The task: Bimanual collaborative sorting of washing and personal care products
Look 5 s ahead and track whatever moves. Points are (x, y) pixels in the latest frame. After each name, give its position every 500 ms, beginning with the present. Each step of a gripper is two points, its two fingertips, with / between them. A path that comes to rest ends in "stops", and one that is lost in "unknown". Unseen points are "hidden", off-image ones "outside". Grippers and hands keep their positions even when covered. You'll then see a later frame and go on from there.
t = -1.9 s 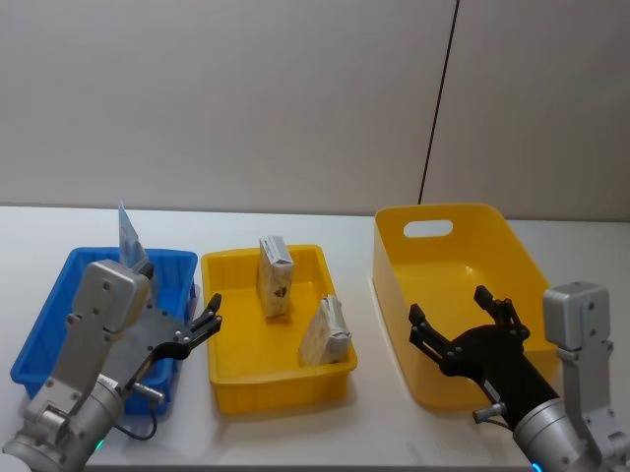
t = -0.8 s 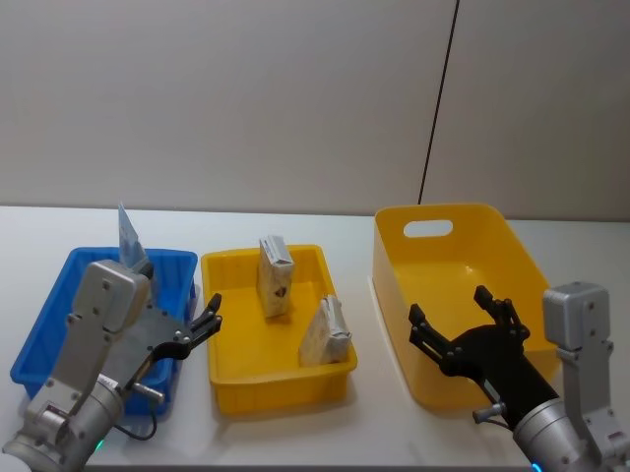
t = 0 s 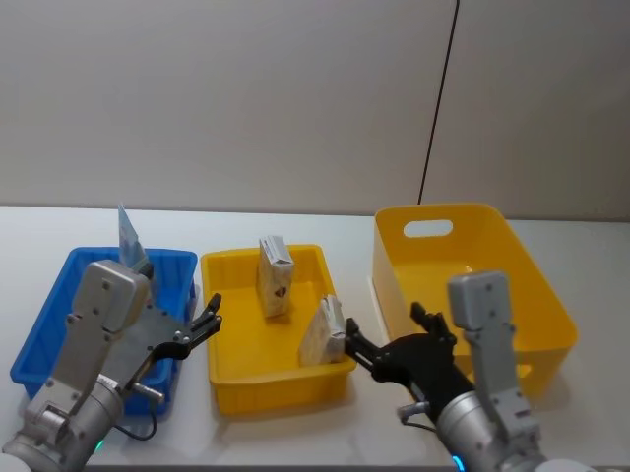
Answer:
white tissue pack: (325, 334) (325, 334) (325, 334) (325, 334) (324, 333) (312, 331) (311, 325) (328, 290) (345, 255) (362, 220) (406, 274)
shallow yellow tray: (277, 327) (277, 327) (277, 327) (277, 327) (276, 327) (262, 324) (271, 324) stops
robot's right gripper: (348, 322)/(411, 305) (321, 334)/(382, 321) (306, 341)/(366, 330) (296, 342)/(355, 331) (298, 339)/(349, 330) (304, 332)/(330, 327) (308, 327)/(320, 323) (298, 303)/(307, 300) (299, 260)/(308, 258) (365, 222)/(375, 220) (416, 235)/(425, 234)

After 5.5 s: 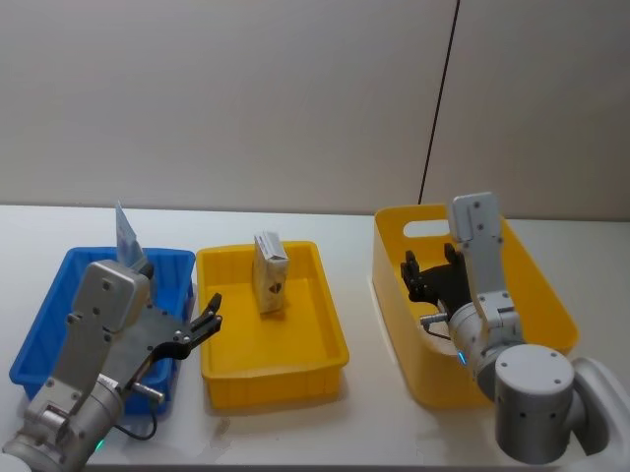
robot's left gripper: (153, 268)/(216, 299) (153, 268)/(216, 299) (153, 268)/(216, 300) (149, 261)/(210, 294) (120, 247)/(178, 279) (112, 249)/(169, 278) (112, 254)/(168, 283) (98, 257)/(154, 286) (110, 269)/(164, 296) (120, 283)/(172, 308) (119, 295)/(165, 315)
robot's right gripper: (410, 253)/(442, 246) (400, 252)/(459, 239) (391, 240)/(453, 224) (387, 236)/(450, 219) stops

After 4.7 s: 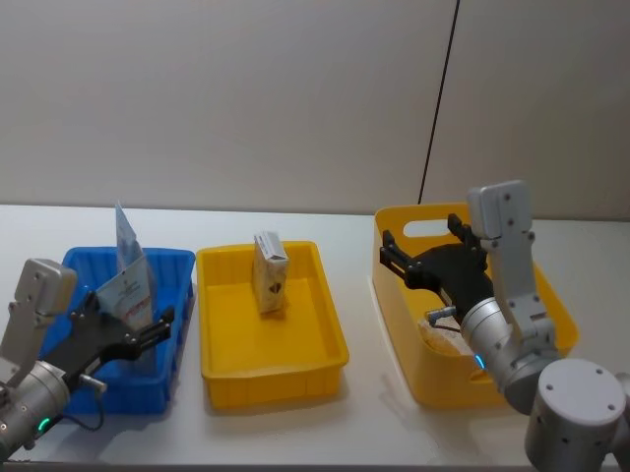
blue and white cleanser tube: (131, 316) (132, 316) (133, 313) (135, 305) (143, 264) (175, 240) (212, 226) (245, 224) (257, 222) stops
robot's left gripper: (119, 288)/(171, 312) (122, 298)/(160, 315) (129, 307)/(145, 314) (134, 293)/(147, 300) (142, 241)/(156, 249) (168, 208)/(182, 217) (215, 205)/(228, 213) (248, 203)/(261, 212) (258, 202)/(271, 210) stops
robot's right gripper: (385, 234)/(448, 217) (385, 234)/(448, 217) (385, 234)/(448, 217) (385, 234)/(448, 217) (385, 234)/(448, 217) (385, 234)/(448, 217) (385, 234)/(448, 217) (384, 235)/(447, 217) (364, 250)/(424, 228) (324, 277)/(378, 246) (286, 294)/(335, 258)

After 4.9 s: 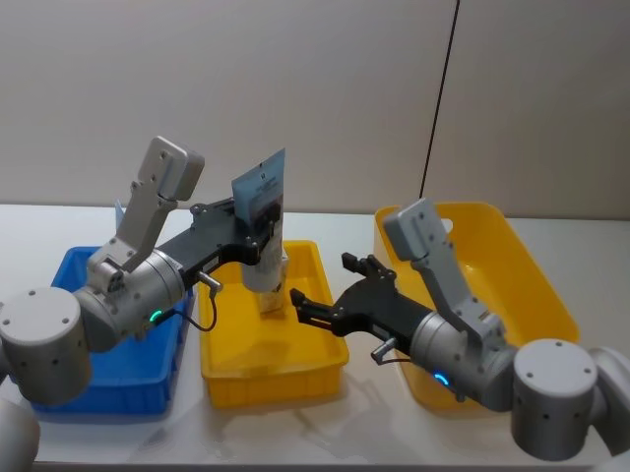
blue and white cleanser tube: (261, 221) (261, 221) (261, 221) (261, 221) (261, 221) (266, 218) (272, 215) (317, 204) (381, 200) (441, 206) (482, 222)
robot's left gripper: (262, 201)/(275, 209) (262, 201)/(275, 209) (262, 201)/(275, 209) (262, 201)/(275, 209) (262, 201)/(275, 209) (258, 197)/(282, 212) (246, 190)/(294, 220) stops
robot's right gripper: (292, 293)/(341, 257) (268, 293)/(316, 258) (245, 291)/(291, 256) (235, 281)/(280, 248) (223, 276)/(258, 251) (221, 276)/(250, 254) (231, 265)/(260, 245) (278, 247)/(310, 233) (344, 233)/(377, 227) (413, 242)/(447, 239) (450, 261)/(484, 257)

